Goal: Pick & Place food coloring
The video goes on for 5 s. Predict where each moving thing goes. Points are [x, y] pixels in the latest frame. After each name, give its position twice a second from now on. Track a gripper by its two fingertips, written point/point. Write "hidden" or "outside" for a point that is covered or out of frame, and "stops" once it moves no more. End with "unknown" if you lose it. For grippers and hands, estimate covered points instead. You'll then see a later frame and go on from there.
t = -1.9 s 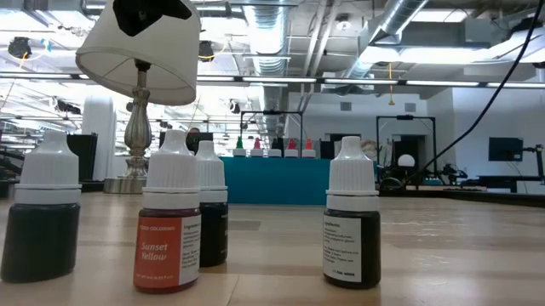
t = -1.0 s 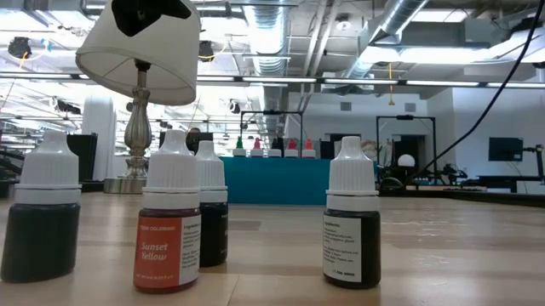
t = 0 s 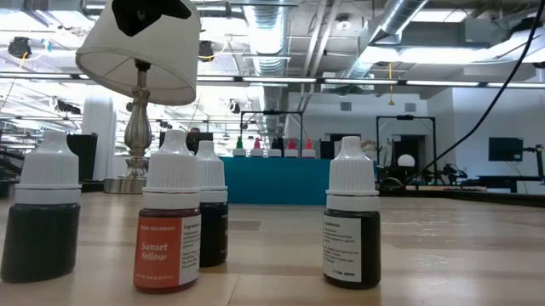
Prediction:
blue food coloring bottle: hidden hidden hidden hidden hidden [380, 89] [356, 103] [347, 141] [338, 151] [334, 155] hidden
robot's left gripper: [189, 14]/outside [189, 14]/outside [189, 14]/outside [189, 14]/outside [189, 15]/outside [170, 28]/[166, 13] [183, 40]/[181, 31] [207, 47]/[213, 39] [203, 60]/[208, 56] [197, 69]/[202, 67] [195, 70]/[200, 68]
robot's right gripper: outside outside outside outside outside [416, 70]/[414, 73] [354, 97]/[354, 98] [346, 132]/[345, 133] [337, 144]/[336, 144] [331, 147]/[330, 148] [334, 160]/[333, 160]

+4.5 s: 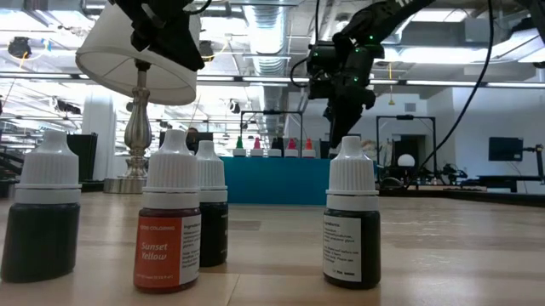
robot's left gripper: [197, 69]/[202, 67] [195, 70]/[200, 68] [194, 71]/[199, 69] [194, 71]/[199, 69] [192, 72]/[197, 71] [192, 72]/[197, 71] [192, 72]/[197, 71] [193, 71]/[197, 70] [196, 71]/[200, 72] [224, 66]/[227, 65] [230, 67]/[233, 65]
robot's right gripper: [331, 147]/[330, 148] [334, 160]/[333, 160] [337, 171]/[336, 171] [335, 173]/[334, 173] [334, 179]/[333, 179] [335, 179]/[333, 179] [339, 174]/[337, 174] [353, 130]/[349, 133] [396, 77]/[389, 84] [475, 61]/[460, 72] outside

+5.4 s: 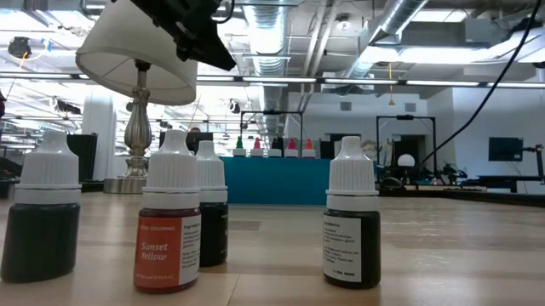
orange-brown food coloring bottle: hidden hidden hidden hidden hidden hidden hidden hidden [542, 100] [448, 104] [372, 122]
robot's left gripper: [231, 68]/[234, 65] [231, 68]/[234, 65] [231, 68]/[234, 65] [231, 68]/[234, 65] [231, 68]/[234, 64] [231, 68]/[234, 64] [231, 68]/[234, 64] [231, 68]/[234, 64] [231, 69]/[233, 65] [221, 79]/[224, 75] [212, 85]/[214, 81]
robot's right gripper: outside outside outside outside outside outside outside outside outside [446, 95]/[444, 97] [366, 113]/[365, 114]

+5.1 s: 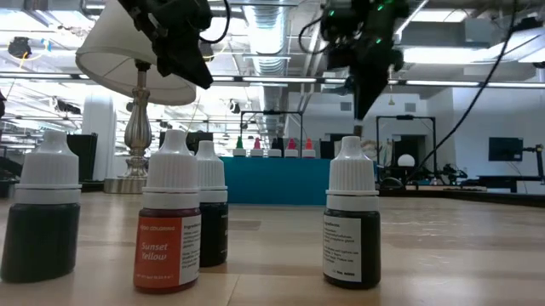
orange-brown food coloring bottle: [359, 127] [346, 150] [336, 156] hidden hidden hidden hidden hidden hidden hidden hidden
robot's right gripper: [358, 119]/[357, 120] [345, 144]/[344, 144] [335, 155]/[334, 156] [342, 165]/[341, 166] [334, 166]/[333, 166] [341, 176]/[340, 176] [335, 174]/[334, 174] [343, 183]/[342, 183] [340, 183]/[339, 183] [343, 184]/[341, 184] [340, 178]/[337, 178]

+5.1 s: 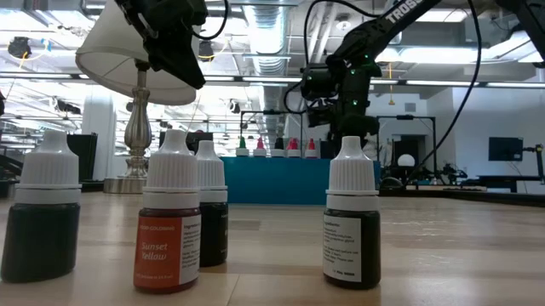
robot's left gripper: [200, 87]/[202, 84] [201, 87]/[203, 84] [209, 62]/[204, 52] [212, 4]/outside outside [209, 32]/[183, 8] [209, 68]/[184, 49] [224, 115]/[194, 108] [208, 141]/[182, 133] [198, 147]/[182, 137] [194, 167]/[184, 160]
robot's right gripper: [341, 176]/[338, 176] [335, 128]/[332, 129] [356, 72]/[353, 77] [406, 81]/[402, 87] [439, 92]/[433, 98] [456, 101]/[448, 107] [463, 97]/[454, 104] [467, 93]/[458, 100] stops

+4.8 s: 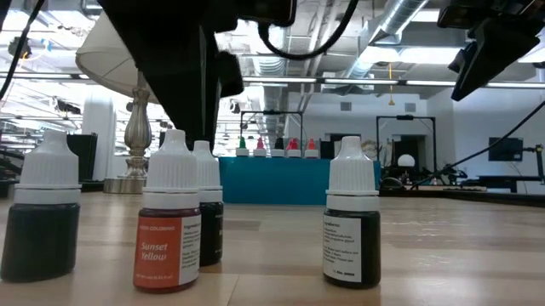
dark white-capped food coloring bottle: hidden hidden hidden hidden hidden hidden [215, 171] [231, 164] [250, 156] [270, 147] [262, 158]
robot's left gripper: [198, 153]/[187, 143] [198, 169]/[187, 163] [190, 188]/[181, 183] [181, 189]/[173, 185] [181, 186]/[178, 184] [194, 187]/[193, 185] [206, 172]/[207, 171] [227, 114]/[230, 112] [255, 111]/[259, 109] [267, 129]/[272, 128] [255, 151]/[260, 150]
robot's right gripper: [464, 92]/[456, 99] [464, 92]/[456, 99] [463, 92]/[455, 99] [462, 92]/[454, 99] [460, 92]/[453, 98] [460, 92]/[452, 98] [460, 92]/[452, 98] [456, 92]/[449, 98] [439, 90]/[437, 97] [430, 97]/[430, 102] [430, 99]/[430, 104]

